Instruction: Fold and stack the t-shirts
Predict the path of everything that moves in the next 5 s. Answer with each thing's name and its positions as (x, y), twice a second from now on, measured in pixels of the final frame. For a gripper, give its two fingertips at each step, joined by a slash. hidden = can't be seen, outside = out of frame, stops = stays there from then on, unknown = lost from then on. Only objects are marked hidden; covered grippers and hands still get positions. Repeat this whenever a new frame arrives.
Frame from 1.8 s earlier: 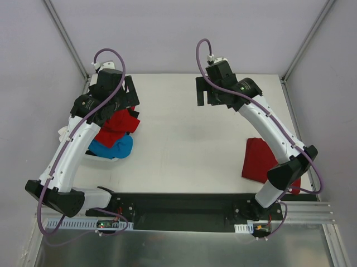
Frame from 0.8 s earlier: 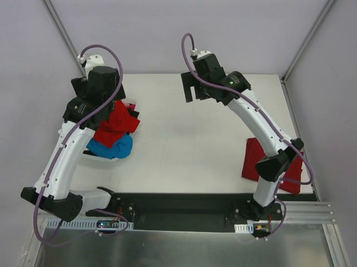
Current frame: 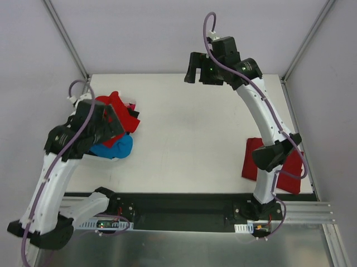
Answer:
robot's left gripper: (96, 136)/(119, 126) (104, 138)/(121, 123) (102, 123)/(122, 109) (102, 126)/(121, 111) (111, 124)/(126, 108) (112, 121)/(128, 106) (120, 113)/(135, 98) (119, 107)/(134, 93) (83, 108)/(104, 92) (98, 122)/(103, 118) (90, 123)/(104, 115)
robot's right gripper: (186, 80)/(205, 81) (177, 102)/(191, 109) (167, 94)/(181, 100) (161, 101)/(172, 109) (151, 64)/(148, 80) (158, 82)/(172, 85) (200, 97)/(220, 93) (242, 90)/(266, 91) (206, 92)/(228, 85) (181, 101)/(191, 97) (163, 111)/(181, 104)

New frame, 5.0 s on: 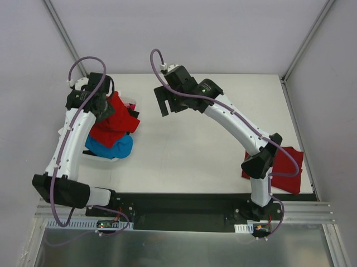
loose bright red t-shirt: (110, 119) (110, 120) (110, 120) (110, 118) (125, 113) (134, 111) (124, 118) (123, 119) (122, 120) (143, 106) (191, 104)
robot's left gripper: (91, 123)/(104, 115) (78, 105)/(90, 98) (76, 110)/(88, 104) (87, 90)/(88, 89) (125, 78)/(126, 78) (149, 82)/(149, 82) (108, 91)/(109, 91) (106, 93)/(107, 92) (97, 101)/(98, 101) (95, 96)/(96, 96) (107, 97)/(108, 97)
robot's right gripper: (163, 111)/(181, 104) (174, 122)/(192, 114) (176, 122)/(193, 114) (177, 122)/(194, 113) (177, 123)/(194, 114) (180, 116)/(199, 109) (155, 106)/(168, 108) (135, 107)/(145, 114) (140, 106)/(140, 106) (178, 76)/(178, 76) (232, 69)/(232, 69)

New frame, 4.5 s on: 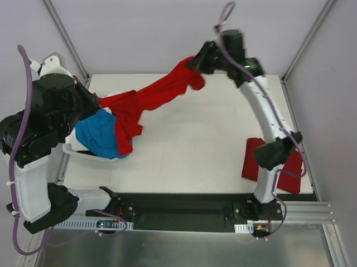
loose bright red t-shirt: (145, 105) (195, 104) (185, 109) (185, 129) (186, 146) (189, 154) (185, 144) (185, 136) stops
robot's left gripper: (95, 96)/(96, 96) (109, 98)/(110, 98) (106, 93)/(107, 93) (101, 111)/(101, 111) (96, 120)/(97, 120) (113, 120)/(114, 120) (126, 111)/(126, 110) (122, 93)/(141, 89) (133, 115)/(153, 115) (130, 153)/(131, 153) (129, 154)/(129, 154)
robot's right gripper: (186, 67)/(186, 67) (231, 72)/(231, 72) (235, 80)/(235, 80) (251, 102)/(251, 102) (263, 127)/(263, 127) (254, 128)/(254, 128) (230, 118)/(230, 118) (213, 95)/(230, 97) (214, 119)/(215, 119) (210, 129)/(210, 129) (209, 129)/(209, 129)

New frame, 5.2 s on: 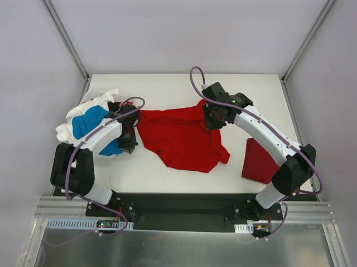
white laundry basket of clothes: (95, 124) (88, 116) (84, 114) stops
robot's left gripper: (128, 152)/(129, 152) (122, 143)/(122, 142) (133, 139)/(135, 139) (162, 135)/(162, 135) (161, 137)/(162, 137) (158, 137)/(159, 137) (158, 135)/(159, 135) stops
robot's right gripper: (208, 129)/(208, 129) (207, 131)/(207, 131) (215, 145)/(217, 145) (251, 143)/(251, 143) (253, 166)/(253, 166) (247, 167)/(247, 167) (249, 173)/(249, 173) (262, 153)/(262, 153) (278, 148)/(278, 148) (254, 149)/(254, 149) (247, 152)/(247, 152)

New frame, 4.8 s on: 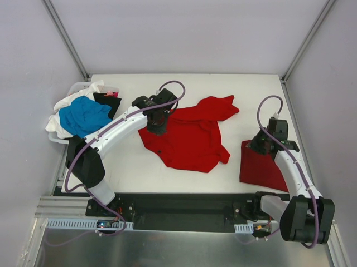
loose bright red t-shirt: (186, 135) (186, 135) (186, 135) (186, 135) (186, 135) (186, 135) (186, 135) (186, 135) (186, 135) (185, 138) (184, 142)
folded dark red t-shirt: (269, 167) (269, 167) (268, 168) (269, 170) (278, 169) (283, 166) stops
robot's left gripper: (158, 133)/(159, 133) (158, 134)/(159, 134) (159, 133)/(159, 133) (162, 130)/(163, 131) (163, 131)/(163, 131) (162, 131)/(163, 131) (154, 121)/(173, 123) (140, 136)/(159, 135) (141, 142)/(152, 142) (148, 140)/(148, 140) (149, 124)/(149, 124)
robot's right gripper: (247, 145)/(247, 145) (253, 157)/(253, 157) (249, 166)/(249, 166) (258, 175)/(258, 175) (260, 173)/(260, 173) (267, 165)/(267, 165) (245, 115)/(263, 126) (203, 140)/(222, 142) (207, 147)/(225, 149) (213, 163)/(213, 163) (193, 177)/(193, 177)

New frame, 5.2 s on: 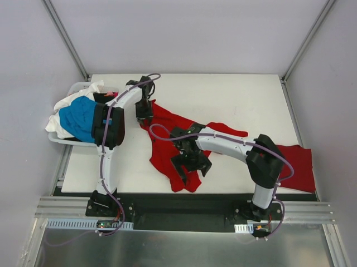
loose bright red t-shirt: (184, 145) (185, 145) (185, 145) (185, 145) (185, 145) (185, 145) (185, 145) (188, 142) (194, 136) (197, 135) (197, 137)
robot's left gripper: (145, 125)/(149, 125) (150, 131)/(168, 133) (144, 152)/(159, 154) (148, 144)/(163, 146) (138, 136)/(153, 134) (139, 134)/(155, 131) (150, 141)/(166, 141) (150, 139)/(166, 139) (151, 139)/(166, 140) (152, 139)/(168, 140) (140, 138)/(155, 136)
robot's right gripper: (186, 183)/(203, 176) (203, 145)/(222, 144) (218, 148)/(236, 149) (221, 143)/(238, 146) (228, 133)/(243, 141) (236, 134)/(251, 142) (228, 142)/(243, 149) (226, 137)/(226, 137) (245, 87)/(245, 87) (223, 118)/(238, 127) (230, 113)/(247, 120)

